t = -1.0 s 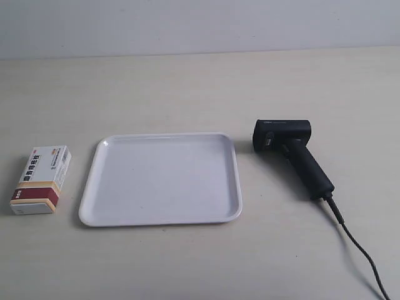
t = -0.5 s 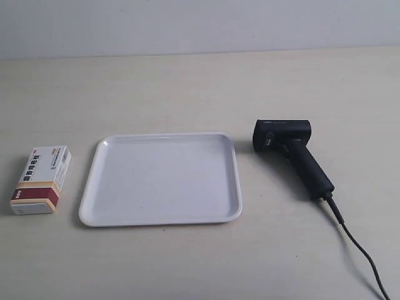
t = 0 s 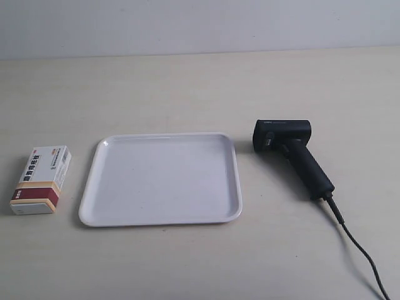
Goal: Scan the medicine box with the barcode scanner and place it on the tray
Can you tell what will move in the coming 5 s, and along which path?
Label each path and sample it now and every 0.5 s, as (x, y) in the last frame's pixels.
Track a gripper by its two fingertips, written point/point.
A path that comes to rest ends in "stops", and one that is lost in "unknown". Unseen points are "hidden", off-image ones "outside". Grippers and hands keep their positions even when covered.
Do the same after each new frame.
white and red medicine box: (41, 180) (41, 180) (41, 180) (41, 180) (50, 160) (73, 111) (120, 111) (145, 124) (144, 132) (143, 144) (142, 162)
black barcode scanner: (294, 156) (294, 156) (294, 156) (294, 156) (294, 156) (294, 156) (294, 156) (294, 156) (295, 155) (305, 133) (299, 147)
robot's left gripper: outside outside outside/(9, 154) (14, 164)/(70, 174) (27, 173)/(71, 181) (31, 128)/(61, 138) (123, 96)/(132, 121) (142, 112)/(148, 140) (141, 121)/(146, 149) (141, 129)/(145, 158) (140, 143)/(145, 169)
robot's right gripper: outside outside outside outside outside outside (299, 134)/(337, 132) (272, 144)/(323, 132) (279, 145)/(309, 134) (287, 126)/(315, 103) (281, 138)/(311, 122)

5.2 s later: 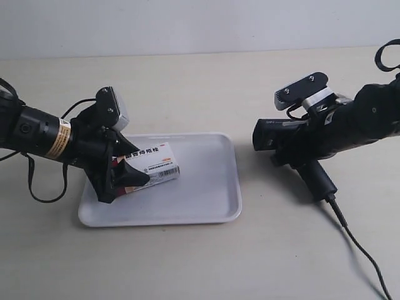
robot's left gripper: (139, 157)/(145, 182) (138, 152)/(149, 194) (123, 96)/(150, 131) (90, 117)/(91, 117) outside outside outside stops
robot's right gripper: (278, 148)/(307, 135) (276, 149)/(307, 140) (284, 95)/(331, 84) outside outside outside outside outside outside outside outside

